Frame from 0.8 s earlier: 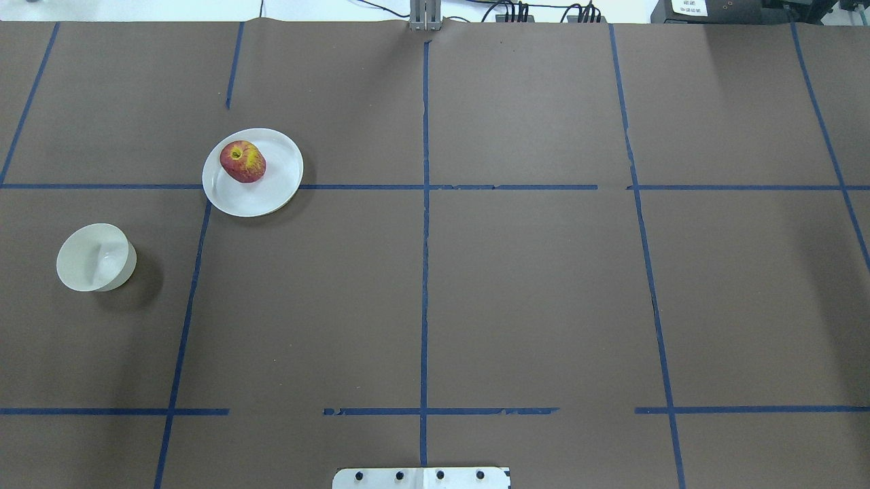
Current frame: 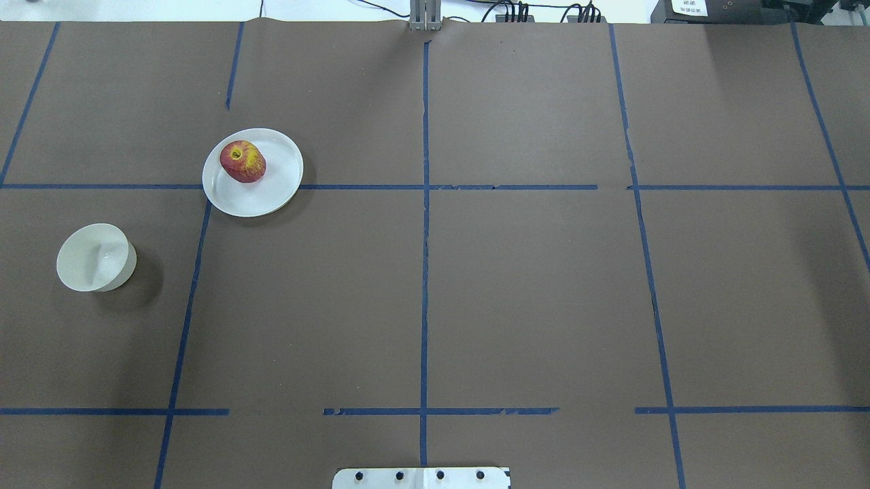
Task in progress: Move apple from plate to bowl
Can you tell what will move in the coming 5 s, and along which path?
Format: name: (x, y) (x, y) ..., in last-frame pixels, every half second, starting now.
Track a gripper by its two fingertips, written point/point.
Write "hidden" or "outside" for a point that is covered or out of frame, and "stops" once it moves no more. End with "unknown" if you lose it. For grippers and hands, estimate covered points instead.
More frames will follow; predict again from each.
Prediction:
red and yellow apple: (243, 162) (243, 162) (243, 162) (243, 162) (243, 162) (243, 162) (236, 157) (160, 138) (130, 171) (103, 207) (76, 243)
robot's left gripper: outside outside (108, 146)/(159, 148) (189, 145)/(238, 141) (215, 156)/(262, 151) (221, 166)/(267, 160) (220, 161)/(256, 157) (147, 140)/(187, 138) (44, 186)/(88, 189) (29, 218)/(71, 216) (57, 244)/(97, 241)

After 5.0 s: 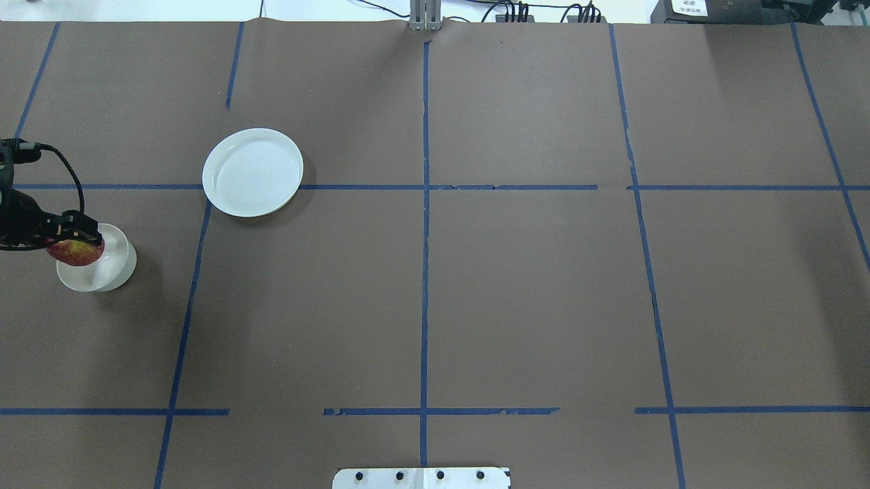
red and yellow apple: (75, 244) (85, 259) (96, 265) stops
robot's left gripper: (57, 245)/(98, 242) (68, 261)/(108, 257) (62, 263)/(113, 258) (58, 256)/(109, 255) outside/(27, 216) outside outside outside stops

